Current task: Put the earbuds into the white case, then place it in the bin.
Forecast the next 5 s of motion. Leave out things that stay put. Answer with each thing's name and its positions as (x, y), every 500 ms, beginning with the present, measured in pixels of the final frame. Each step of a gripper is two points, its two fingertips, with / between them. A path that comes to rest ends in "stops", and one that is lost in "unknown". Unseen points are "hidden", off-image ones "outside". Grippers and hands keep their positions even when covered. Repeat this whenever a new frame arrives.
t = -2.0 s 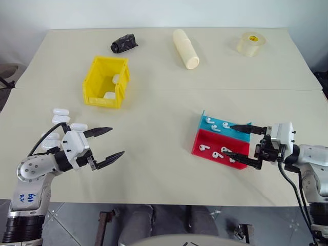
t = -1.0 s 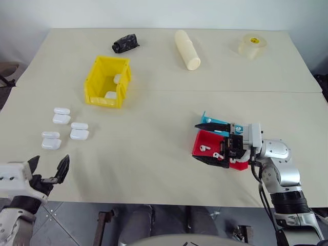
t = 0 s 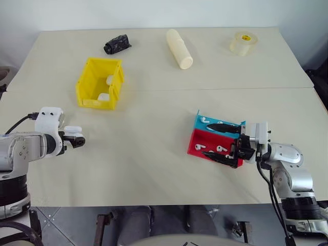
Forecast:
white earbud charging case: (73, 135) (75, 133) (88, 125) (134, 126) (183, 143) (188, 155) (189, 156) (190, 154) stops
white earbud: (230, 157) hidden hidden (236, 160) (233, 158) (236, 160) (238, 161) (239, 160) (239, 160) (239, 161) (235, 159)
left gripper: (65, 136)/(84, 140) (68, 136)/(86, 138) (80, 128)/(99, 132) (129, 120)/(142, 137) (178, 134)/(189, 157) (184, 144)/(194, 170) (185, 144)/(196, 171) (186, 142)/(196, 170) stops
right gripper: (207, 126)/(201, 152) (206, 122)/(197, 148) (207, 124)/(199, 149) (239, 126)/(228, 150) (295, 153)/(275, 176) (263, 149)/(250, 172) (246, 154)/(233, 170) (242, 155)/(235, 163) (241, 156)/(236, 166) (240, 158)/(238, 165) (235, 156)/(233, 162)

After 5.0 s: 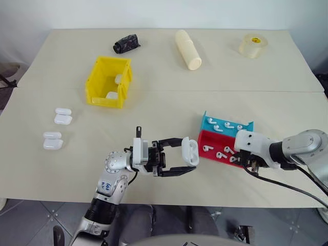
white earbud charging case: (190, 152) (185, 147) (182, 143) (183, 142) (183, 142) (184, 141) (182, 140) (174, 146) (176, 146) stops
white earbud: (235, 159) (214, 142) (198, 131) (189, 131) (188, 132) (188, 133) (186, 135) (177, 139) (179, 140) stops
left gripper: (186, 140)/(196, 168) (181, 137)/(192, 164) (178, 135)/(188, 161) (178, 134)/(189, 160) (179, 135)/(189, 161) (179, 133)/(189, 160) (177, 132)/(187, 159) (170, 136)/(182, 161) (172, 137)/(184, 161) (173, 137)/(186, 161) (174, 137)/(187, 160)
right gripper: (235, 156)/(233, 162) (213, 137)/(210, 146) (197, 127)/(193, 135) (187, 126)/(183, 135) (186, 127)/(182, 136) (189, 126)/(184, 144) (203, 126)/(196, 156) (263, 137)/(250, 160) (254, 128)/(245, 149) (242, 119)/(236, 138) (238, 122)/(237, 133)

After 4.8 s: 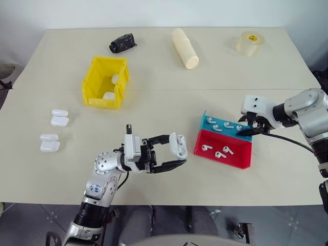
white earbud charging case: (178, 146) (179, 146) (180, 143) (179, 137) (178, 131) (177, 129) (172, 134) (172, 140) (177, 142) (155, 130) (123, 102)
white earbud: (181, 139) (182, 139) (183, 137) (182, 131) (181, 125) (179, 124) (176, 129) hidden hidden hidden hidden
white earbud: (240, 129) (241, 128) (238, 125) (215, 125) (193, 125) (181, 129) (176, 137) hidden hidden hidden hidden
left gripper: (174, 137)/(187, 160) (175, 137)/(188, 160) (176, 134)/(189, 158) (175, 129)/(188, 151) (174, 124)/(187, 145) (173, 123)/(184, 143) (170, 127)/(176, 146) (172, 131)/(172, 150) (176, 134)/(175, 152) (151, 122)/(160, 141) (116, 97)/(131, 106)
right gripper: (238, 121)/(236, 134) (239, 123)/(238, 131) (235, 122)/(235, 128) (213, 121)/(212, 128) (192, 121)/(190, 128) (184, 126)/(181, 133) (188, 133)/(186, 138) (183, 136)/(183, 139) (172, 140)/(171, 143) (200, 133)/(199, 137) (208, 124)/(200, 138)

